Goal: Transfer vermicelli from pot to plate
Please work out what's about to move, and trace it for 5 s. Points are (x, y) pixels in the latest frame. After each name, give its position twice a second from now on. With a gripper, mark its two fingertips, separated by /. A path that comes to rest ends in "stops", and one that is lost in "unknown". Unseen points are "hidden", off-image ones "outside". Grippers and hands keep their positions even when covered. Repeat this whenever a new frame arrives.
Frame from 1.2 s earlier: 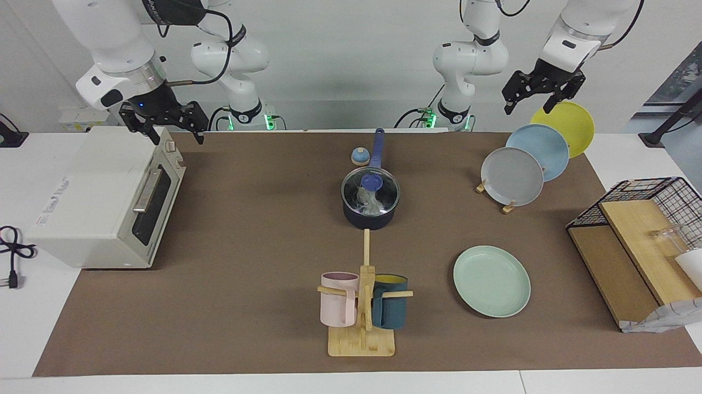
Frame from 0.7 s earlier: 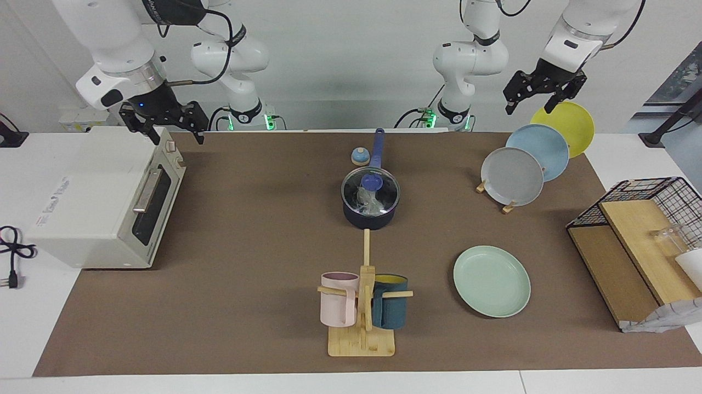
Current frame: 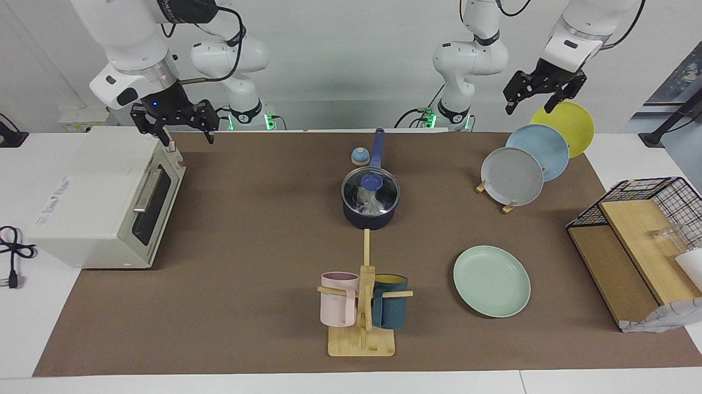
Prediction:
glass lid with blue knob: (371, 192) (371, 192) (371, 192) (371, 192) (371, 192) (371, 192) (371, 192) (356, 196) (339, 200) (253, 231) (240, 235)
robot's left gripper: (511, 111)/(547, 109) (511, 111)/(547, 109) (513, 111)/(548, 109) (515, 112)/(550, 109) (524, 113)/(558, 109) (525, 114)/(559, 110) (525, 114)/(560, 110) (525, 114)/(560, 110) (506, 130)/(540, 126) (425, 172)/(456, 167) (379, 200)/(407, 193)
robot's right gripper: (174, 143)/(216, 140) (246, 142)/(285, 140) (318, 157)/(355, 158) (361, 177)/(394, 176) (360, 184)/(390, 183) (357, 181)/(384, 181) (360, 182)/(380, 182) (354, 183)/(375, 182) (297, 203)/(320, 200) (225, 228)/(248, 223) (224, 229)/(245, 225)

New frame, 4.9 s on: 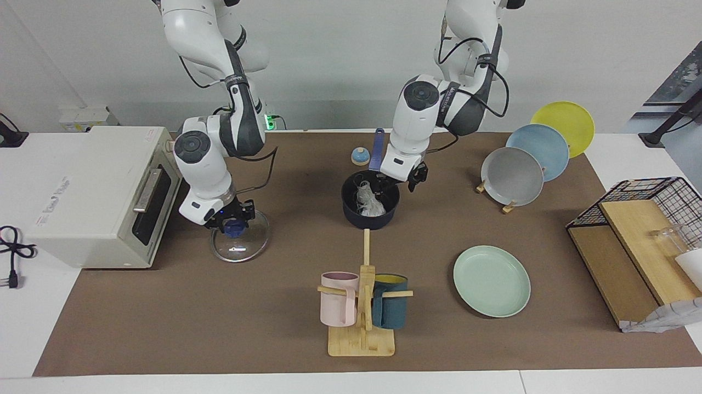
white vermicelli bundle: (370, 200) (370, 200) (370, 200) (370, 201) (373, 202) (399, 199) (451, 208) (499, 248) (494, 269) (493, 271) (490, 274)
robot's left gripper: (381, 199)/(410, 191) (368, 198)/(396, 194) (357, 194)/(386, 194) (352, 197)/(379, 198) (365, 201)/(370, 201) (402, 182)/(406, 182) (488, 203)/(493, 202) (498, 241)/(503, 241) (493, 256)/(497, 256) (490, 257)/(503, 256) (515, 216)/(546, 213)
robot's right gripper: (225, 230)/(246, 225) (217, 229)/(248, 222) (193, 194)/(230, 189) (163, 145)/(204, 144) (163, 147)/(204, 145) (164, 145)/(205, 143) (157, 144)/(197, 144) stops

